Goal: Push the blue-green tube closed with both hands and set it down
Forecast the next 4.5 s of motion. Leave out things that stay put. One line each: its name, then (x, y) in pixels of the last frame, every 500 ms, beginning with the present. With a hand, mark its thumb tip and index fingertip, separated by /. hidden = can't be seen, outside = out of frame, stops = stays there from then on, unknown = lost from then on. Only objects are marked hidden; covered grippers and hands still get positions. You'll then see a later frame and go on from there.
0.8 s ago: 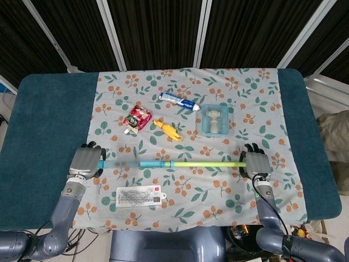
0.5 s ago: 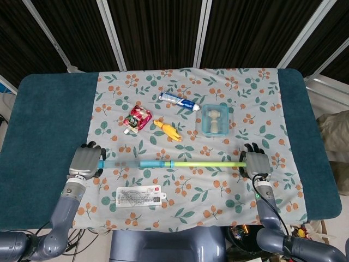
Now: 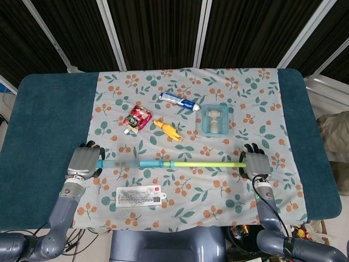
blue-green telescopic tube: (179, 164) (179, 164) (179, 164) (179, 164) (179, 165) (180, 166) (181, 167) (183, 169) (183, 171) (183, 172)
left robot hand: (101, 169)/(103, 159) (102, 169)/(104, 160) (106, 169)/(108, 160) (114, 170)/(116, 161) (121, 171)/(123, 162) (126, 171)/(128, 162) (129, 173)/(131, 163) (131, 175)/(133, 160) (122, 176)/(125, 148) (110, 176)/(112, 138)
right robot hand: (240, 168)/(240, 161) (239, 168)/(240, 161) (236, 167)/(236, 160) (227, 166)/(227, 160) (220, 167)/(220, 160) (216, 168)/(215, 162) (213, 170)/(211, 163) (213, 171)/(211, 162) (222, 173)/(220, 152) (234, 174)/(233, 142)

